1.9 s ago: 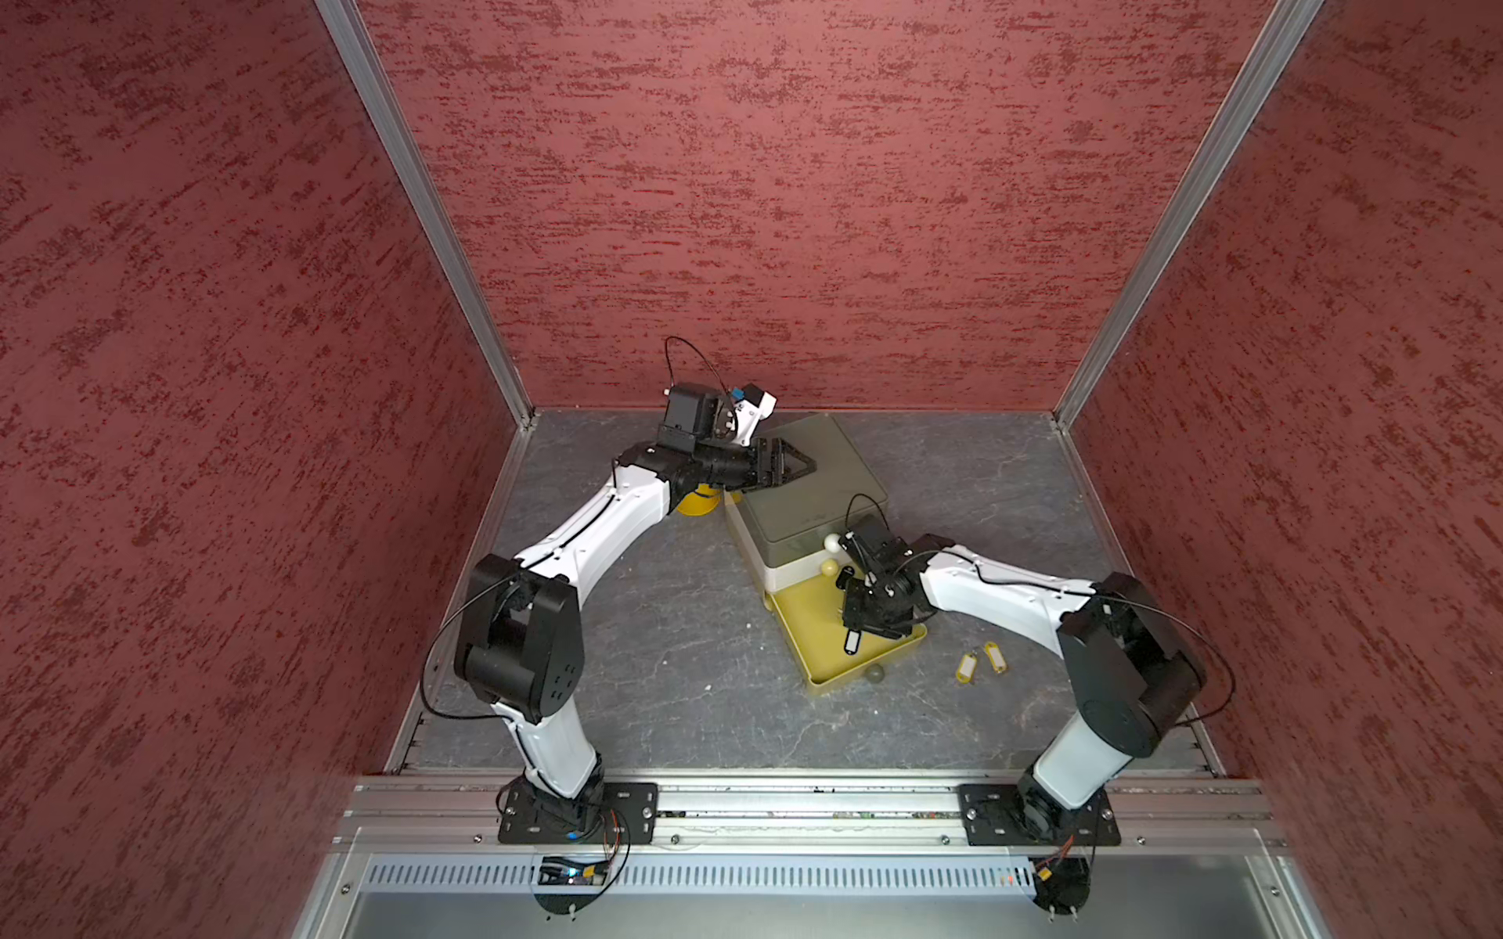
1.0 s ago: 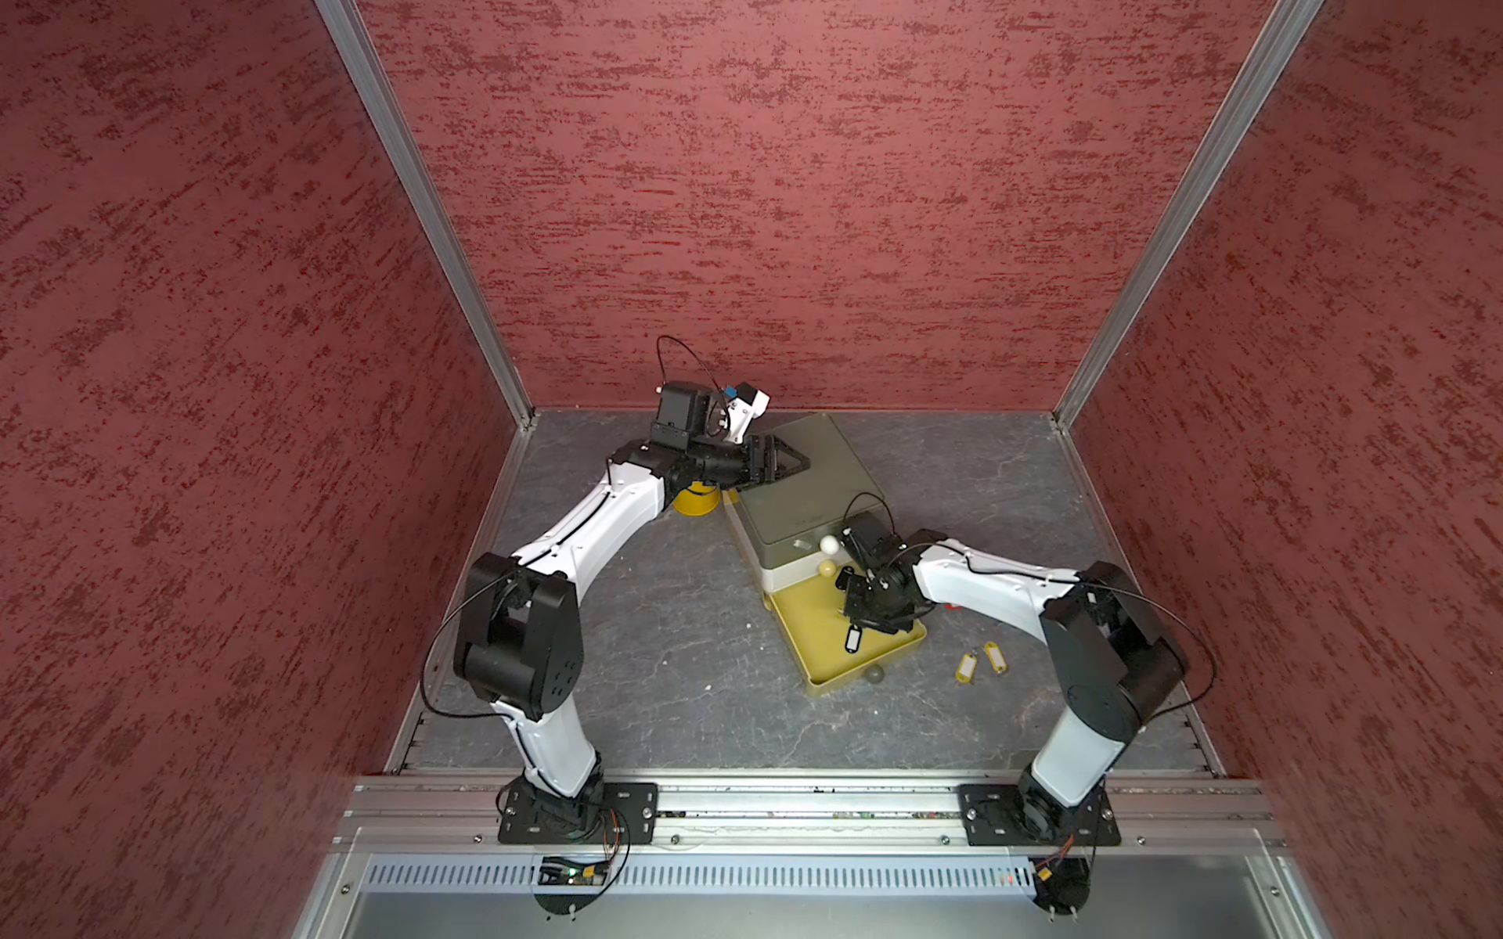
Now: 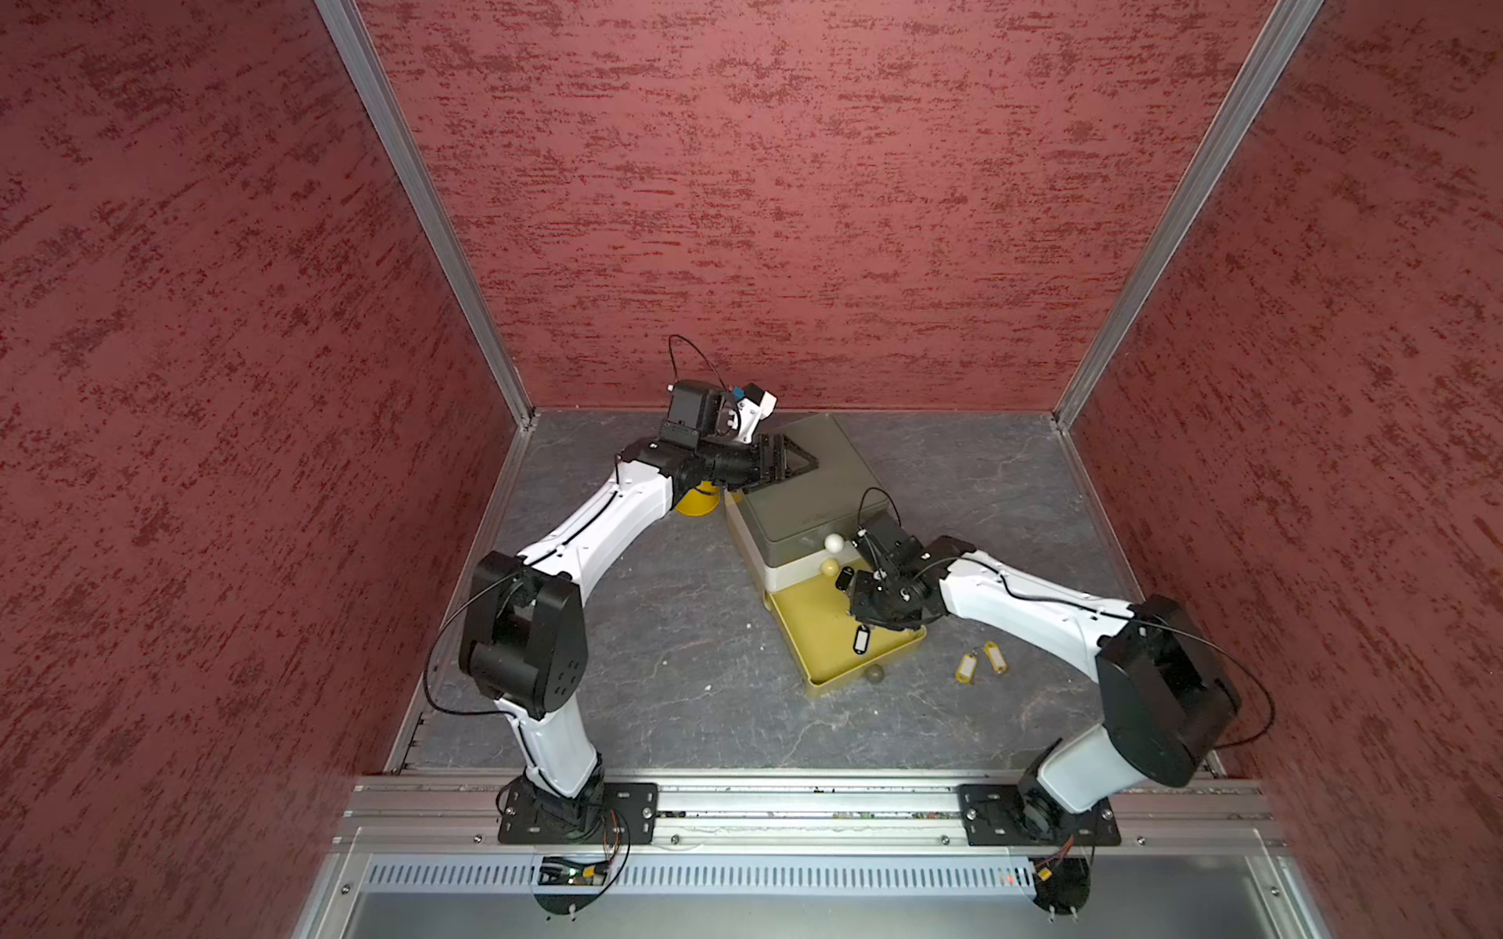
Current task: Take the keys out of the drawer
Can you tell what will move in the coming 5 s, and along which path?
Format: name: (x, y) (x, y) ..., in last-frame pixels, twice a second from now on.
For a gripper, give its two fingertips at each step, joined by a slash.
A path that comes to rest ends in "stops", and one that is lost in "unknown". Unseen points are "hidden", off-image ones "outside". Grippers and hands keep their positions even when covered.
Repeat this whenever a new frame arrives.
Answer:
key with black and white tag: (862, 634) (862, 637) (865, 639) (870, 639) (886, 626) (936, 613) (989, 613) (1004, 611) (1003, 604) (1003, 597) hidden
robot's right gripper: (858, 612)/(872, 615) (856, 624)/(878, 629) (862, 629)/(874, 631) (871, 628)/(872, 628) (880, 607)/(880, 608) (952, 596)/(953, 596) (1005, 599)/(1006, 600) (1016, 597)/(1016, 598) (1007, 589)/(1007, 590) (998, 568)/(1014, 587) (961, 552)/(978, 570)

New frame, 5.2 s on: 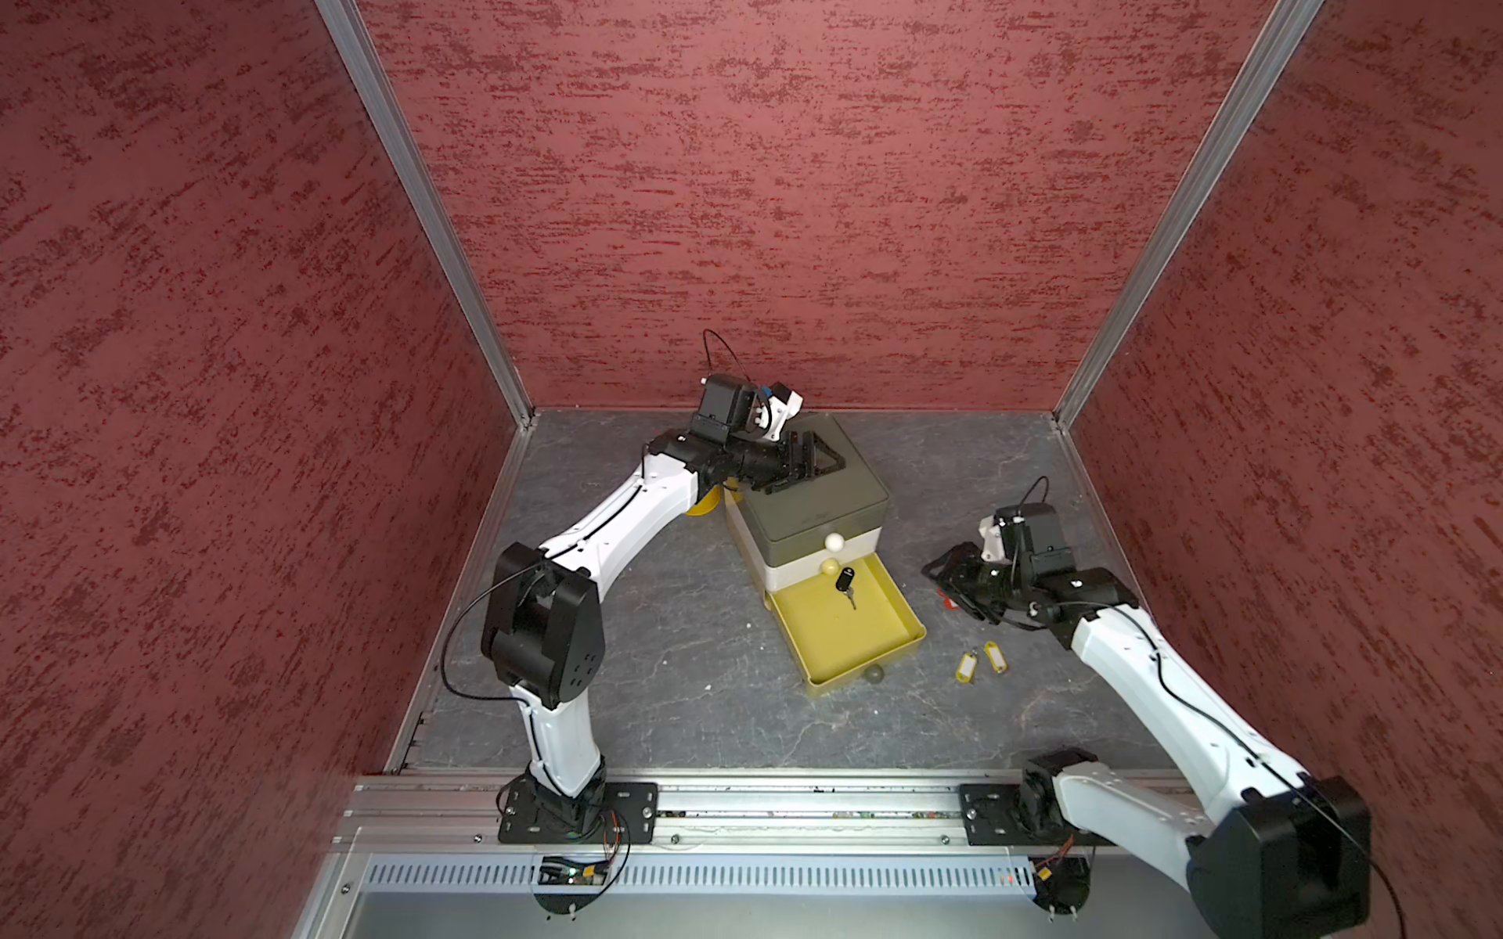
robot's right gripper: (923, 571)/(940, 587) (875, 596)/(884, 604) (858, 596)/(858, 596) (849, 592)/(849, 593) (849, 588)/(849, 589) (842, 583)/(842, 583) (845, 595)/(846, 595) (862, 610)/(862, 611) (851, 596)/(857, 604) stops

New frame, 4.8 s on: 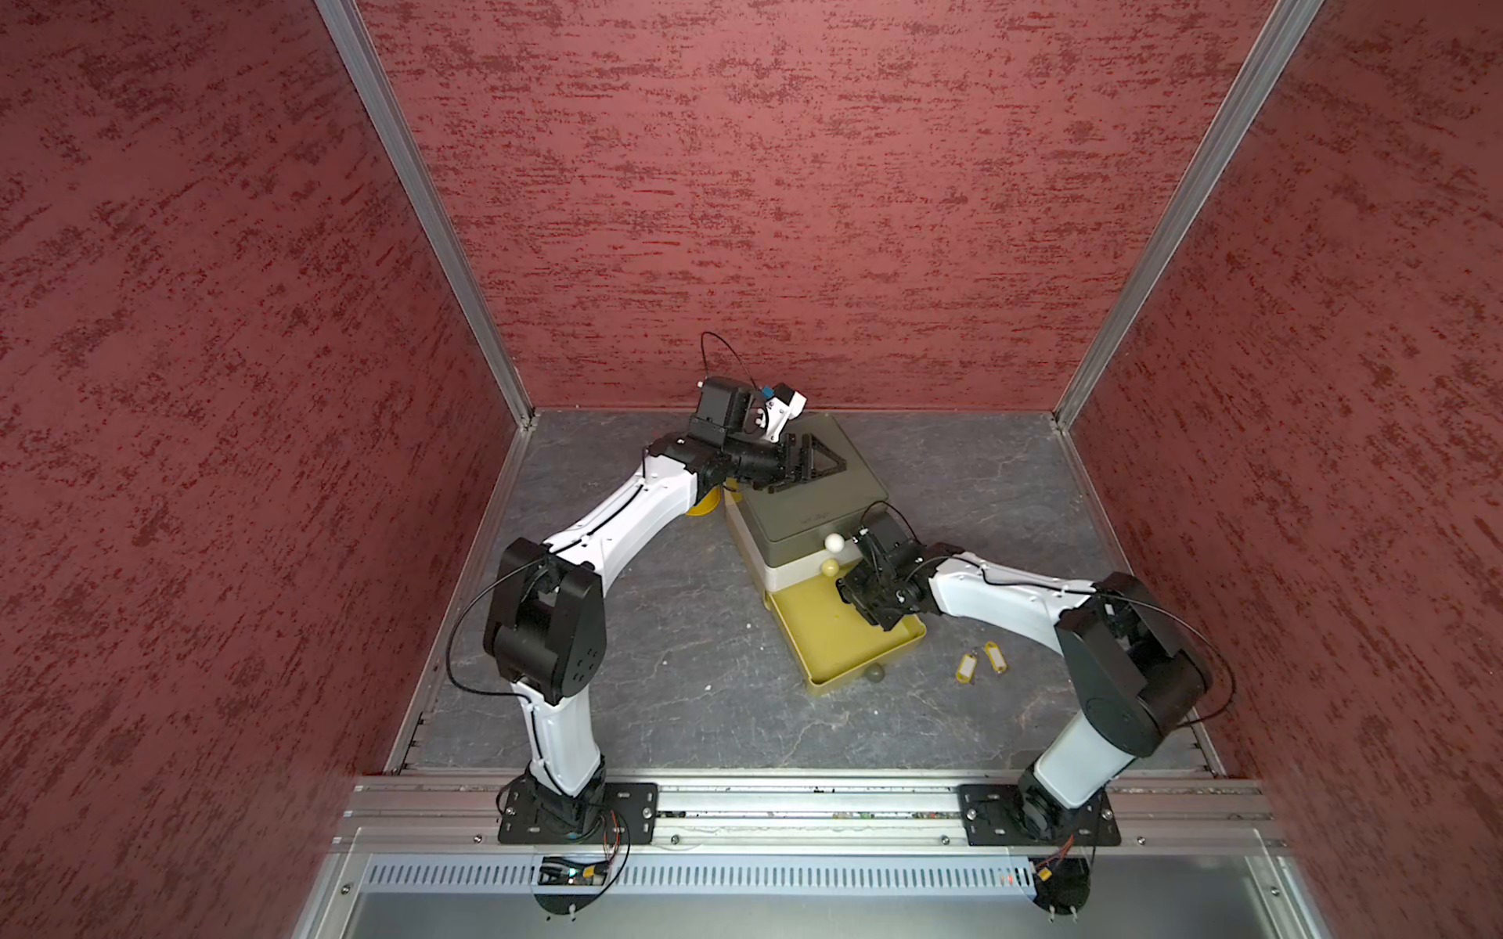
black-headed key: (848, 592) (844, 592) (854, 593) (867, 588) (878, 583) (911, 575) (963, 573) (995, 596) (1017, 612) stops
robot's right gripper: (849, 593)/(859, 605) (852, 599)/(858, 605) (867, 610)/(867, 610) (880, 597)/(881, 597) (893, 594)/(893, 594) (913, 588)/(913, 588) (965, 579)/(966, 580) (999, 599)/(999, 599) (1020, 603)/(1020, 603) stops

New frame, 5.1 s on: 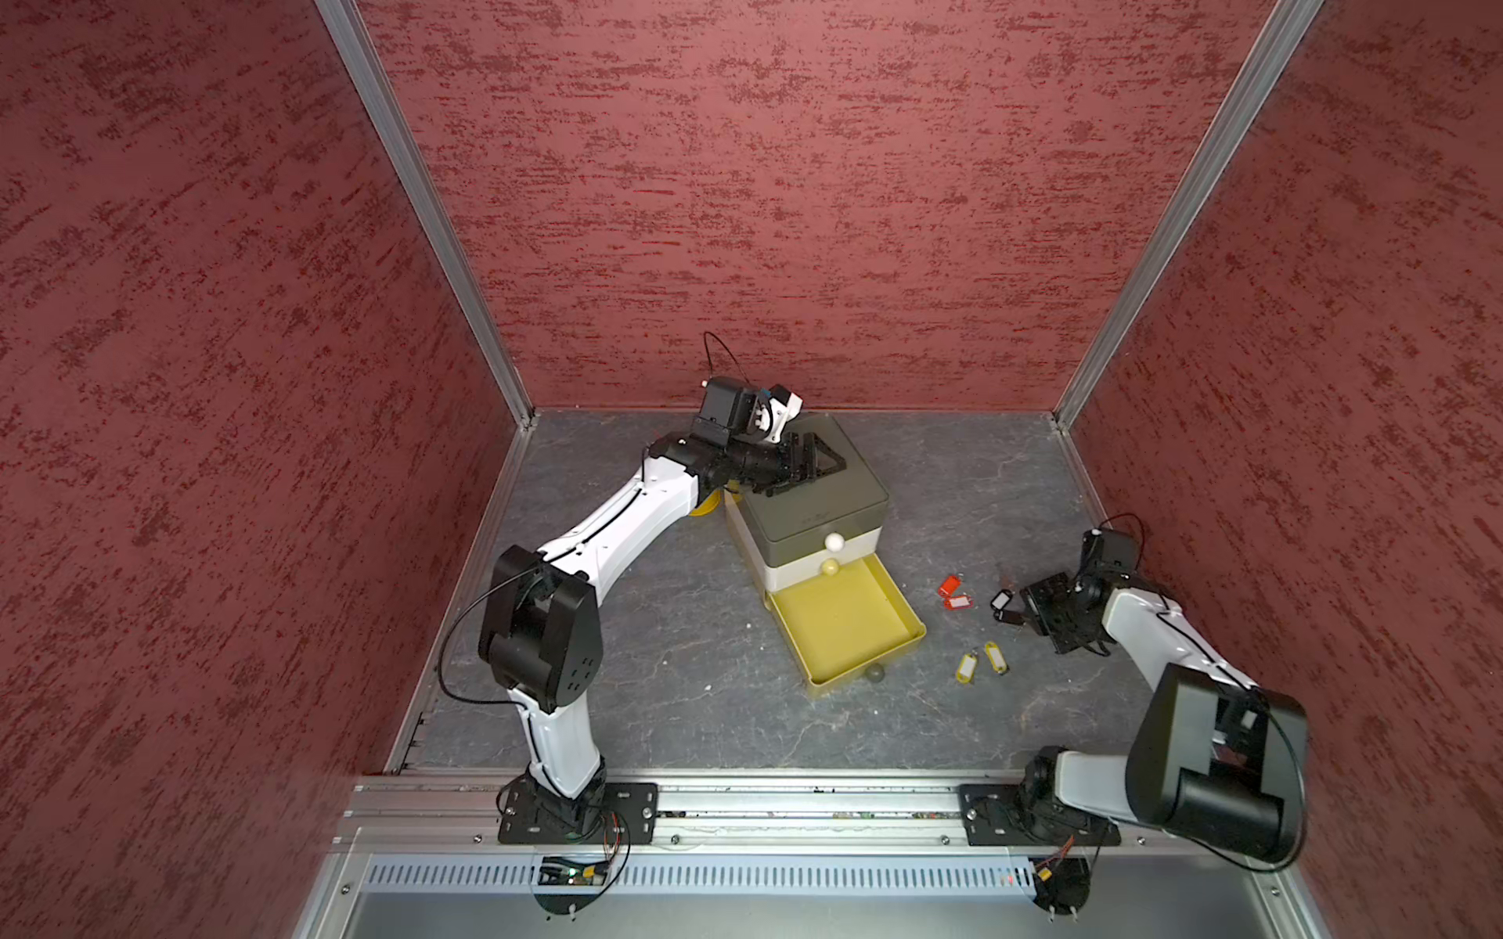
yellow drawer: (845, 620) (845, 620) (845, 620) (845, 620) (845, 620) (845, 620) (843, 616) (839, 612) (834, 605) (823, 589) (818, 575)
robot's right gripper: (1026, 615)/(1026, 615) (1029, 607)/(1030, 609) (1028, 576)/(1038, 598) (987, 569)/(998, 594) (910, 622)/(925, 646) (876, 673)/(895, 696) (867, 670)/(882, 691) (866, 661)/(876, 676) (856, 650)/(865, 664) (847, 628)/(856, 642) (840, 603)/(849, 617)

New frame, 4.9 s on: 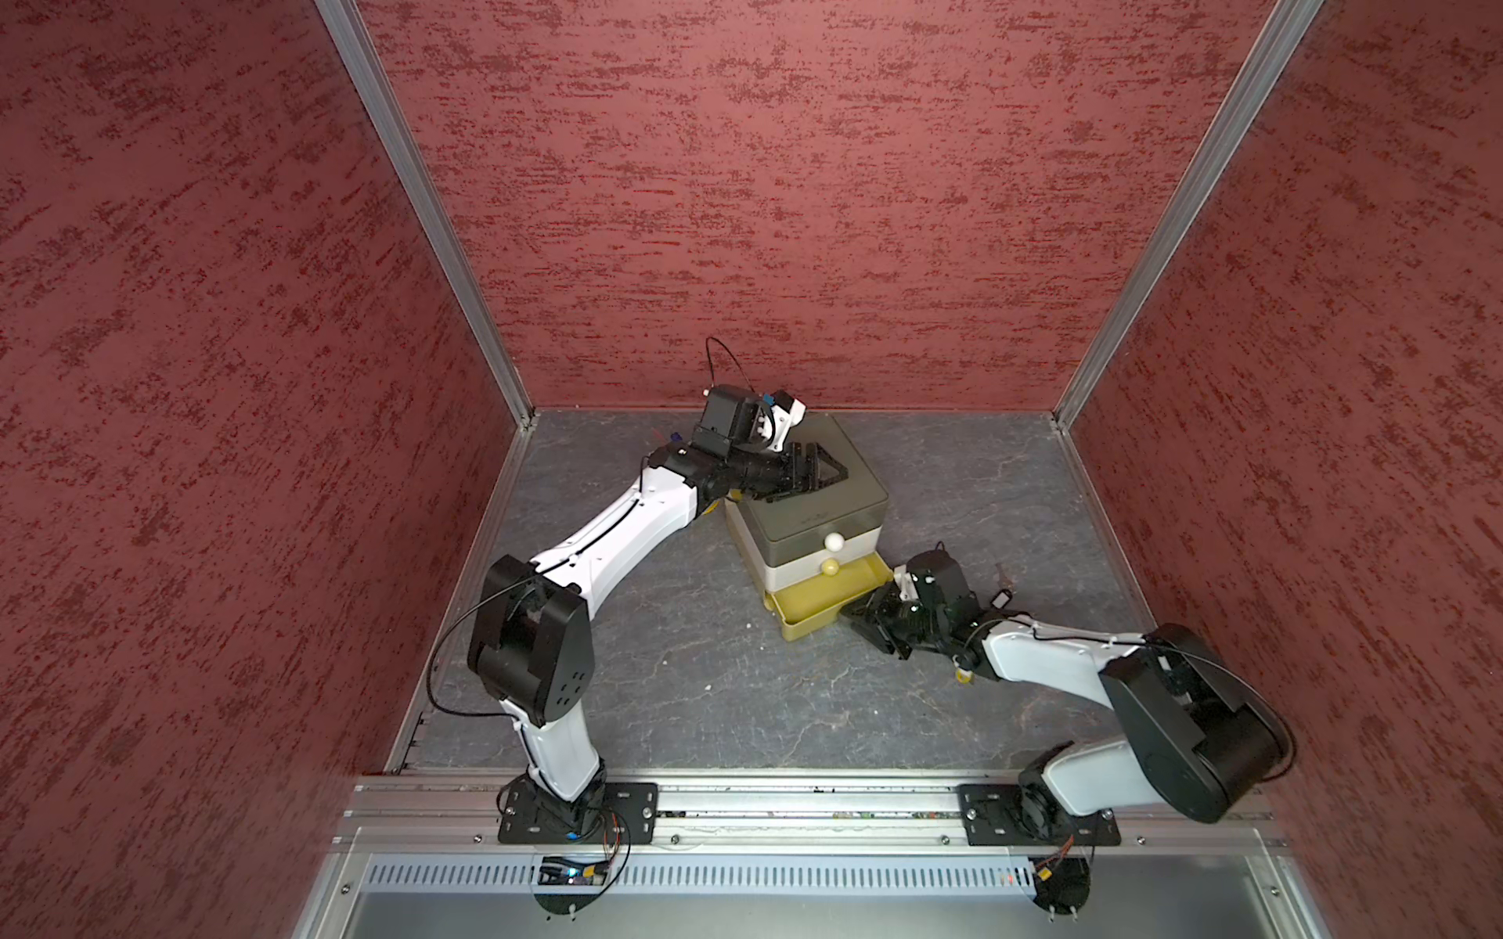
robot's left gripper: (814, 484)/(845, 476) (814, 484)/(845, 476) (813, 484)/(845, 476) (812, 483)/(844, 475) (807, 482)/(839, 471) (767, 464)/(803, 452) (660, 501)/(710, 481) (617, 539)/(674, 524) (582, 559)/(643, 551) (574, 540)/(634, 533) (572, 531)/(629, 523)
robot's right gripper: (844, 609)/(853, 623) (832, 589)/(840, 603) (826, 579)/(834, 595) (825, 579)/(834, 598) (840, 586)/(852, 606) (890, 582)/(914, 601) (954, 521)/(984, 540) (970, 504)/(1026, 516) stops

